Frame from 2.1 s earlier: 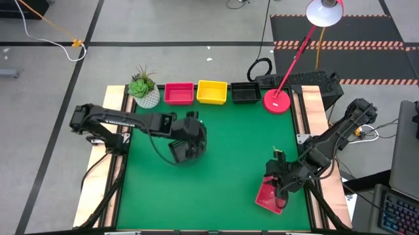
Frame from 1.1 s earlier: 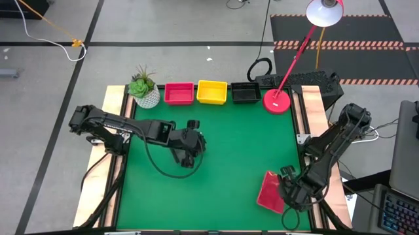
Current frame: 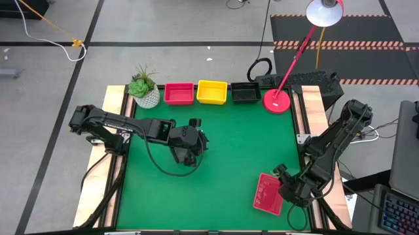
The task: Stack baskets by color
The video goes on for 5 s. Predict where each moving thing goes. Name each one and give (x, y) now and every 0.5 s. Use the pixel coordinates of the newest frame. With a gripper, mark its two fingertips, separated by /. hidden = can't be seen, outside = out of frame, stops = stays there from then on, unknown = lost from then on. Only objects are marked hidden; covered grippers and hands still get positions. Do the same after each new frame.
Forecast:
pink plastic basket: (269, 194) (267, 191) (264, 189) (262, 187) (254, 172) (247, 158) (240, 143) stops
robot's left gripper: (209, 141)/(208, 148) (209, 141)/(208, 148) (210, 141)/(209, 148) (210, 141)/(209, 148) (213, 141)/(213, 147) (219, 146)/(218, 154) (228, 145)/(227, 157) (236, 148)/(234, 159) (239, 149)/(237, 160) (236, 150)/(235, 155) (235, 153)/(235, 154)
robot's right gripper: (285, 193)/(280, 187) (284, 193)/(280, 189) (282, 192)/(279, 189) (277, 193)/(277, 193) (264, 184)/(264, 184) (250, 166)/(251, 166) (246, 156)/(246, 156) stops

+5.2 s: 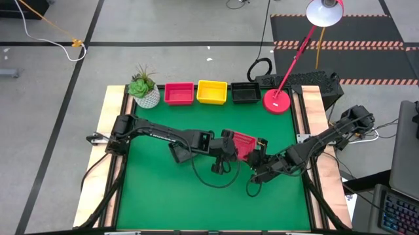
pink plastic basket: (240, 145) (240, 144) (240, 144) (241, 144) (239, 144) (237, 145) (235, 145) (232, 146) (232, 146) (232, 144) (223, 130)
robot's left gripper: (234, 153)/(234, 154) (234, 153)/(234, 153) (235, 152)/(235, 153) (236, 153)/(235, 154) (237, 152)/(235, 157) (237, 145)/(235, 155) (237, 146)/(236, 154) (235, 150)/(234, 158) (233, 152)/(232, 157) (233, 154)/(232, 155) (225, 148)/(225, 148)

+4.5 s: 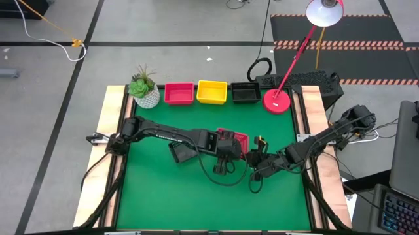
pink plastic basket: (232, 144) (223, 130) (214, 116) (202, 104) (189, 90) (182, 86) (178, 82) (177, 83) (178, 84) (178, 87) (179, 89)
robot's left gripper: (233, 154)/(232, 155) (225, 148)/(225, 148) (215, 128)/(215, 129) (205, 117)/(205, 117) (192, 100)/(192, 100) (184, 95)/(184, 95) (182, 92)/(182, 92) (181, 93)/(181, 93) (181, 92)/(181, 93) (181, 94)/(181, 95) (182, 96)/(182, 97)
robot's right gripper: (240, 157)/(240, 156) (243, 161)/(244, 152) (248, 167)/(248, 158) (249, 170)/(249, 161) stops

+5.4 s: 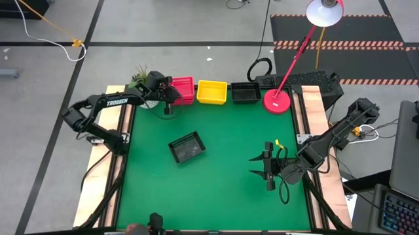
robot's left gripper: (182, 96)/(182, 97) (181, 94)/(181, 97) (182, 90)/(183, 95) (181, 96)/(183, 101) (182, 118)/(183, 121) (175, 131)/(175, 131) (175, 137)/(175, 138) stops
robot's right gripper: (249, 170)/(249, 161) (249, 170)/(249, 161) (249, 170)/(249, 161) (249, 170)/(249, 161) (246, 168)/(246, 159) (237, 151)/(238, 141) (229, 145)/(230, 139) (214, 141)/(215, 137) (199, 147)/(198, 143) (193, 158)/(192, 152) (193, 159)/(192, 154)

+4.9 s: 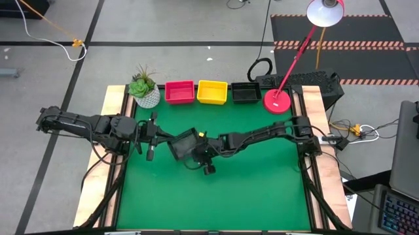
black plastic basket: (185, 144) (185, 143) (185, 142) (186, 142) (191, 145) (200, 147) (213, 143) (227, 139) (238, 133) (244, 127) (250, 120)
robot's right gripper: (193, 161)/(192, 155) (189, 156)/(187, 150) (189, 152)/(188, 146) (189, 150)/(189, 150) (194, 155)/(194, 154) (204, 158)/(204, 157) (220, 154)/(220, 154) (233, 150)/(233, 150) (247, 146)/(247, 145) (256, 143)/(256, 143) (258, 139)/(258, 139)

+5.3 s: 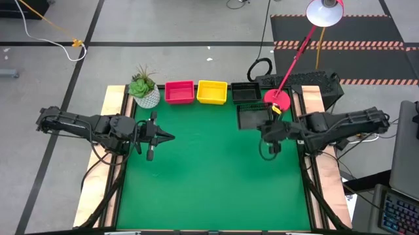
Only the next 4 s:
black plastic basket: (253, 116) (249, 95) (248, 82) (246, 84) (245, 87) stops
robot's right gripper: (257, 128)/(257, 128) (252, 106)/(252, 106) (250, 92)/(250, 91) (247, 91)/(247, 90) (246, 93)/(246, 93) stops

